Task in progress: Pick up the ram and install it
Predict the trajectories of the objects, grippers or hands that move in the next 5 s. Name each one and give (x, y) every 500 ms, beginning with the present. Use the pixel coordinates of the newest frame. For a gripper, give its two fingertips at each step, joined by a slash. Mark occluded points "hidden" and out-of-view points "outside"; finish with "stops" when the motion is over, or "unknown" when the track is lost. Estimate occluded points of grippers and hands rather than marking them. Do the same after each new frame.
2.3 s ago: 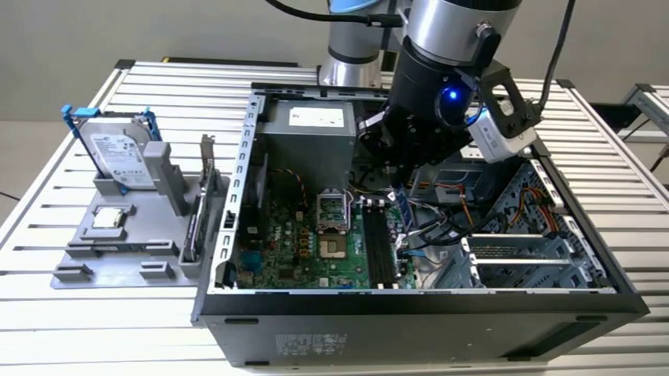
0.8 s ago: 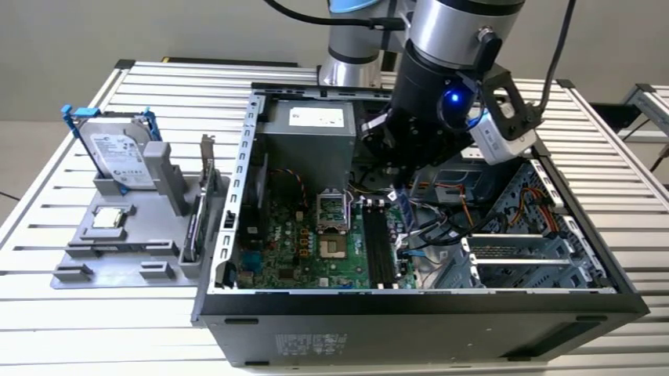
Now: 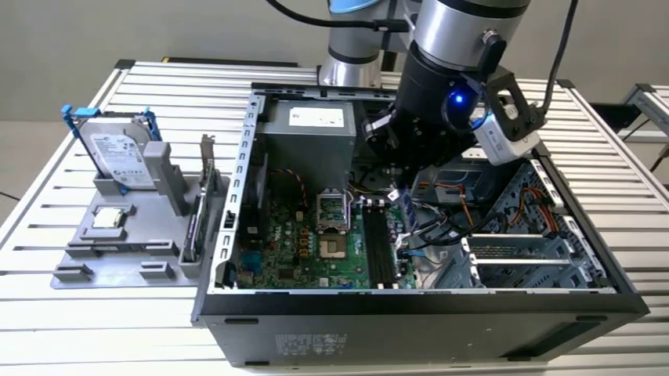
blue RAM stick: (407, 204) (407, 205) (407, 206) (407, 207) (407, 208) (406, 209) (406, 211) (405, 212) (404, 213) stops
gripper: (403, 183)/(403, 183) (402, 184)/(402, 184) (402, 185)/(402, 185) (402, 186)/(402, 186) (401, 187)/(401, 187) (401, 189)/(401, 189) (400, 190)/(400, 190) (400, 191)/(400, 191) (400, 192)/(400, 192) stops

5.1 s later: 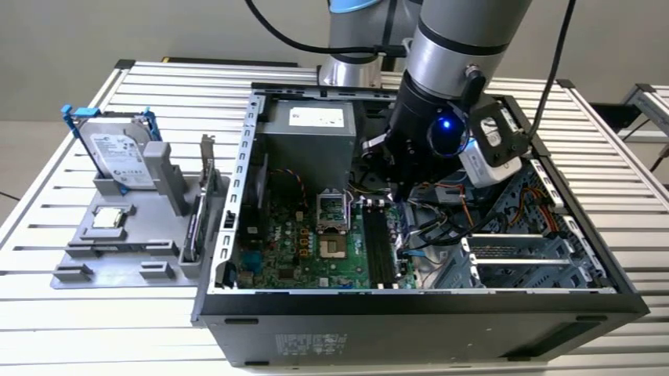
blue RAM stick: (402, 217) (402, 219) (402, 220) (401, 222) (400, 224) (399, 225) (398, 227) (397, 229) stops
gripper: (399, 197)/(399, 197) (399, 198)/(399, 198) (398, 200)/(398, 200) (398, 202)/(398, 202) (397, 203)/(397, 203) (397, 206)/(397, 206) (396, 209)/(396, 209) (395, 211)/(395, 211) stops

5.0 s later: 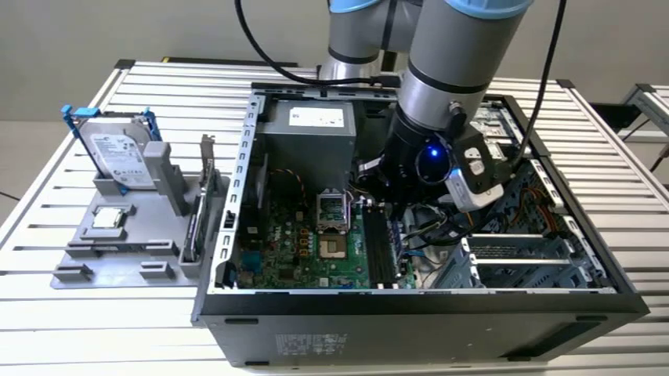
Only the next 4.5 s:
gripper: (394, 215)/(394, 215) (395, 216)/(395, 216) (395, 218)/(395, 218) (394, 221)/(394, 221) (394, 223)/(394, 223) (394, 226)/(394, 226) stops

